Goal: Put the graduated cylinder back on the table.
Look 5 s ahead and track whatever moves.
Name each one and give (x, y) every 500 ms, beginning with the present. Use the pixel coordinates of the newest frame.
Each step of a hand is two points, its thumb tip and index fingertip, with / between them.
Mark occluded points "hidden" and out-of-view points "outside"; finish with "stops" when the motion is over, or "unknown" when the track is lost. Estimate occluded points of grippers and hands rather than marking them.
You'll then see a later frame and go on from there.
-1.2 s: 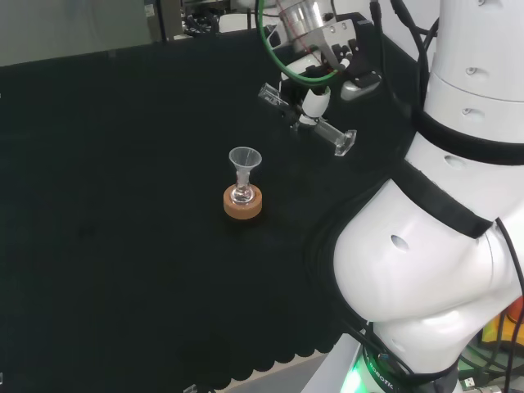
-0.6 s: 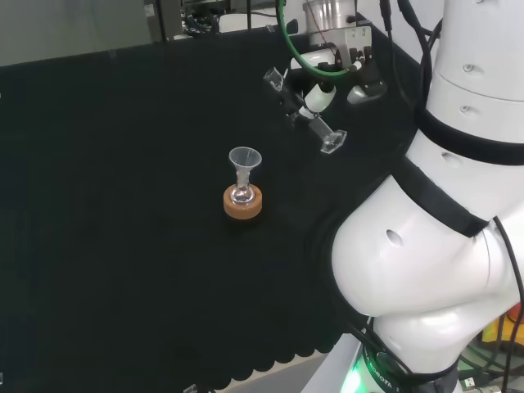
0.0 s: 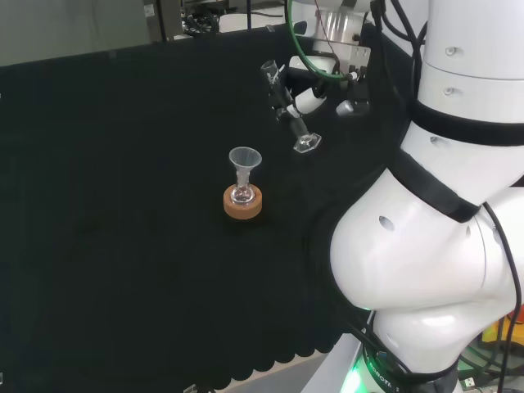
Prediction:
clear graduated cylinder: (289, 106) (277, 109) (272, 108) stops
five-fingered robot hand: (280, 115)/(273, 88) (268, 117)/(263, 90) (263, 115)/(259, 91) (260, 114)/(257, 91) (260, 115)/(258, 93) (258, 116)/(256, 94) (260, 116)/(257, 94) (262, 112)/(255, 95) (267, 105)/(258, 87) (274, 95)/(266, 74) (280, 87)/(272, 63)

